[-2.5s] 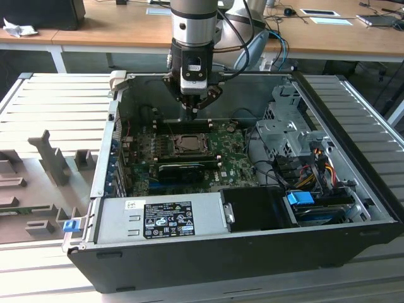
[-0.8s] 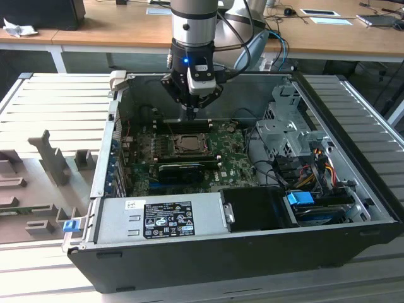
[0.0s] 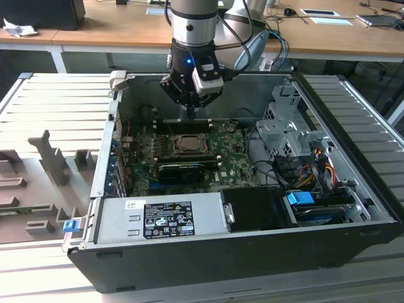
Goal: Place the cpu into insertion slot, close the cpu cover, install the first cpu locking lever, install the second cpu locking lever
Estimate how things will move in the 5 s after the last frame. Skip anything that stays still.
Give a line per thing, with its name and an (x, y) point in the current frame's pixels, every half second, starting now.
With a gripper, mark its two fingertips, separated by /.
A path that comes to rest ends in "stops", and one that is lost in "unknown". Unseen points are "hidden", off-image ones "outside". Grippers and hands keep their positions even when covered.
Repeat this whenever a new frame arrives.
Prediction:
gripper: (192, 124)/(191, 124) (191, 124)/(191, 124) (186, 125)/(186, 125) (185, 127)/(185, 127) (185, 127)/(184, 127) (182, 127)/(182, 127) (174, 128)/(174, 128) (169, 128)/(169, 128) (165, 128)/(165, 128) (159, 129)/(159, 129) (151, 130)/(151, 130)

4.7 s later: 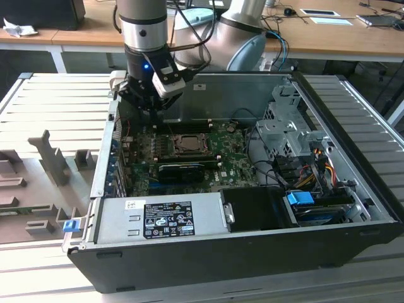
metal cpu locking lever: (170, 129) (170, 129) (170, 129) (170, 129) (170, 129) (170, 129) (171, 128) (172, 128) (176, 129) (180, 129) (183, 129)
gripper: (155, 129)/(155, 129) (152, 130)/(152, 130) (153, 128)/(153, 128) (153, 129)/(153, 129) (154, 129)/(153, 129) (155, 129)/(155, 129) (158, 126)/(157, 126) (164, 125)/(164, 125) (172, 125)/(171, 125) (179, 125)/(179, 125) (188, 124)/(188, 124)

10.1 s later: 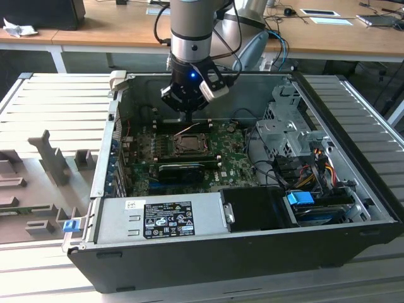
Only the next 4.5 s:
gripper: (189, 127)/(189, 127) (189, 128)/(189, 128) (191, 130)/(191, 130) (193, 131)/(193, 131) (194, 132)/(194, 132) (195, 134)/(195, 134) (196, 135)/(195, 135) stops

